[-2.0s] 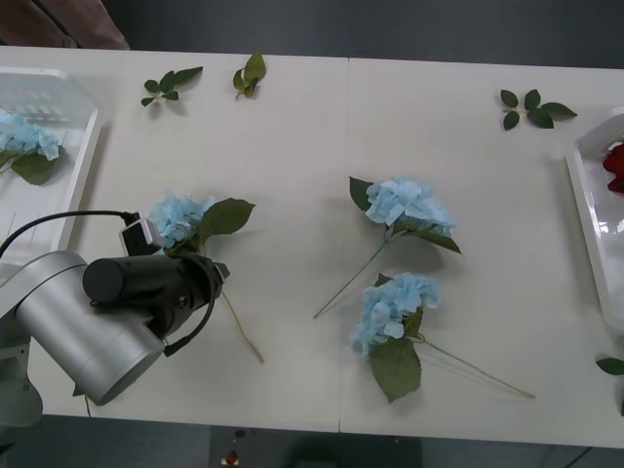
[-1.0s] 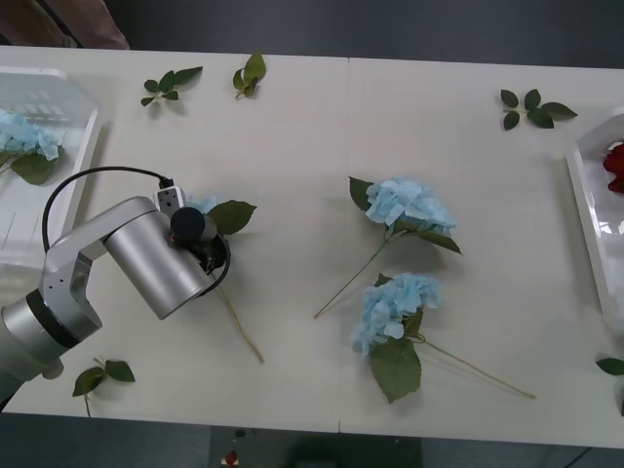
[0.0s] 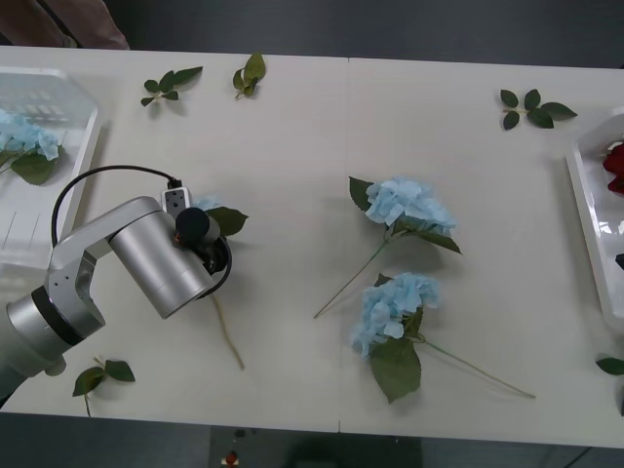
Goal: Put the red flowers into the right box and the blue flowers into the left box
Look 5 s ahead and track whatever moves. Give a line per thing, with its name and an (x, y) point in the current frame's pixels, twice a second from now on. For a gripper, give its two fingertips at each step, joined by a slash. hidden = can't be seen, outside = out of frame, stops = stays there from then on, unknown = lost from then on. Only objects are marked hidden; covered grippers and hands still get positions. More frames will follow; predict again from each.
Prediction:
blue hydrangea flower: (197, 249) (197, 229) (195, 214) (193, 205) (193, 205) (193, 205) (195, 205) (198, 205) (195, 183) (90, 98) hidden
blue hydrangea flower: (409, 334) (409, 334) (409, 334) (409, 334) (409, 334) (410, 334) (412, 333) (414, 333) (435, 311) (460, 250) (455, 174)
left gripper: (208, 262)/(202, 265) (211, 243)/(205, 246) (199, 219)/(194, 217) (195, 206)/(184, 196) (198, 210)/(170, 186) (176, 226)/(155, 204) (179, 230)/(166, 216) (183, 234)/(176, 228) (183, 208)/(178, 203) (64, 142)/(59, 136) outside
right gripper: (616, 259)/(622, 207) (554, 289)/(565, 231) (512, 340)/(524, 285) (467, 372)/(481, 320) (442, 381)/(459, 334) (450, 380)/(465, 341) (451, 367)/(461, 343) (452, 355)/(456, 346) (476, 337)/(478, 331) (496, 298)/(496, 291) (474, 237)/(476, 232)

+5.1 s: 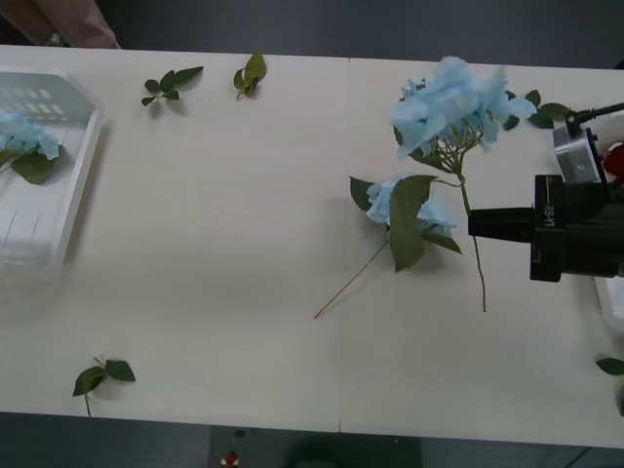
blue hydrangea flower: (452, 158) (415, 89) (377, 28) (345, 5) (340, 7) (335, 9) (331, 10) (331, 10) (332, 10) (335, 8) (323, 5)
left gripper: outside outside outside outside outside outside (153, 137)/(131, 133) (270, 152)/(235, 145) (360, 168)/(318, 156) (384, 174)/(357, 164) (364, 162)/(355, 159)
right gripper: (468, 224)/(470, 219) (433, 152)/(436, 152) (399, 86)/(402, 89) (371, 52)/(374, 56) (366, 55)/(369, 58) (360, 57)/(363, 61) (357, 58)/(360, 62) stops

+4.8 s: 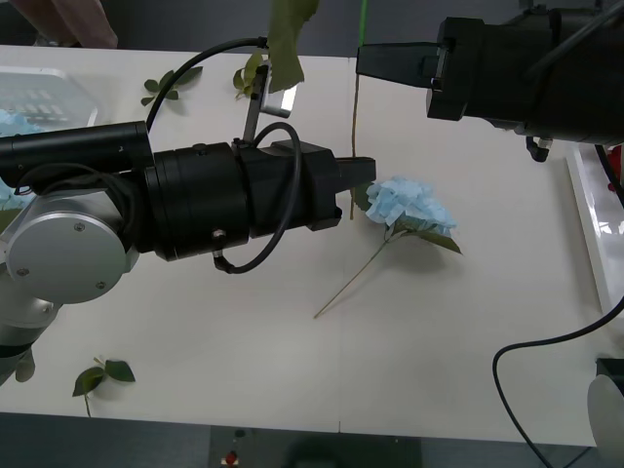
blue hydrangea flower: (336, 5) (304, 5) (272, 5) hidden hidden hidden hidden hidden hidden hidden hidden
left gripper: (375, 170)/(367, 167) (346, 151)/(338, 148) (316, 132)/(309, 129) outside outside outside outside outside (7, 146)/(1, 143) (72, 121)/(59, 120) (142, 151)/(119, 149)
right gripper: (357, 58)/(360, 62) (352, 61)/(365, 61) (348, 63)/(370, 59) (373, 73)/(393, 76) (395, 92)/(418, 108) (393, 141)/(434, 174) (400, 200)/(455, 246) (384, 247)/(444, 292) (367, 252)/(415, 285) (353, 247)/(396, 280) (363, 255)/(385, 274)

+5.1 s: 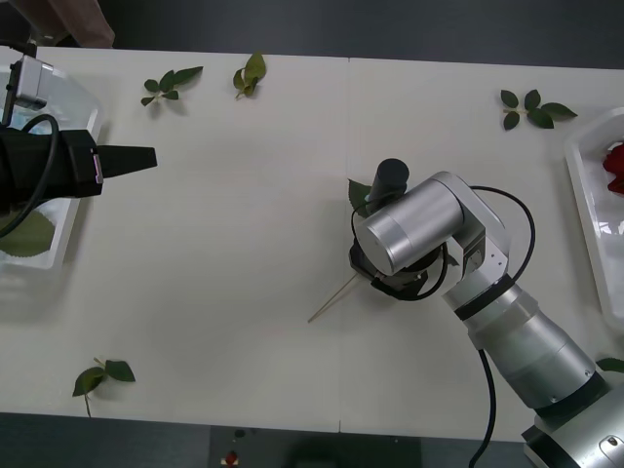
blue hydrangea flower: (394, 232) (398, 237) (399, 223) (401, 181) (423, 136) (413, 96) (392, 57) (377, 33) (369, 31) (361, 29) (356, 25)
left gripper: (156, 157)/(132, 155) (188, 192)/(152, 175) (204, 198)/(176, 166) (216, 201)/(197, 155) (220, 202)/(203, 152) (245, 201)/(228, 153) (277, 199)/(257, 155) (303, 199)/(284, 162) (321, 203)/(308, 177) (339, 206)/(331, 193) (349, 207)/(344, 200)
right gripper: (365, 256)/(383, 273) (379, 268)/(384, 273) (385, 254)/(391, 258) (403, 223)/(409, 227) (430, 191)/(437, 196) (402, 157)/(408, 162) (359, 122)/(364, 127) (331, 100)/(336, 105) (324, 99)/(329, 104) (318, 98)/(322, 104) (312, 94)/(320, 106)

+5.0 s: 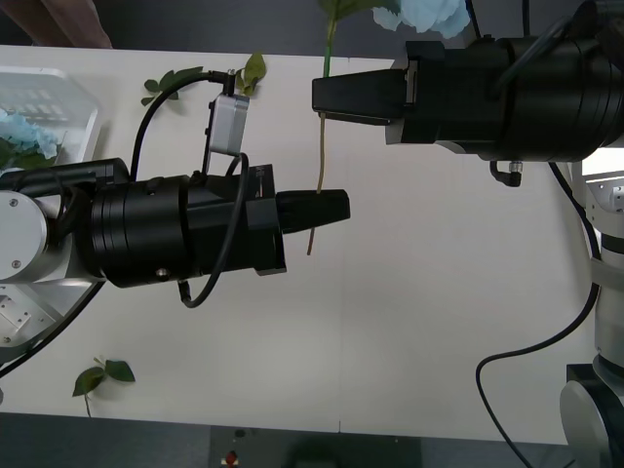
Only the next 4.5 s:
blue hydrangea flower: (356, 25) (229, 5) (34, 10) hidden hidden hidden hidden hidden hidden hidden
left gripper: (349, 207)/(344, 200) (250, 150)/(246, 144) (57, 158)/(52, 153) outside outside outside outside outside (43, 171)/(28, 140) (116, 183)/(102, 145)
right gripper: (312, 94)/(320, 106) (311, 91)/(320, 107) (329, 97)/(334, 115) (407, 154)/(409, 137) (485, 211)/(483, 159) (530, 231)/(522, 164) (567, 241)/(552, 165) (605, 251)/(582, 166) (612, 254)/(588, 166) (612, 254)/(588, 166)

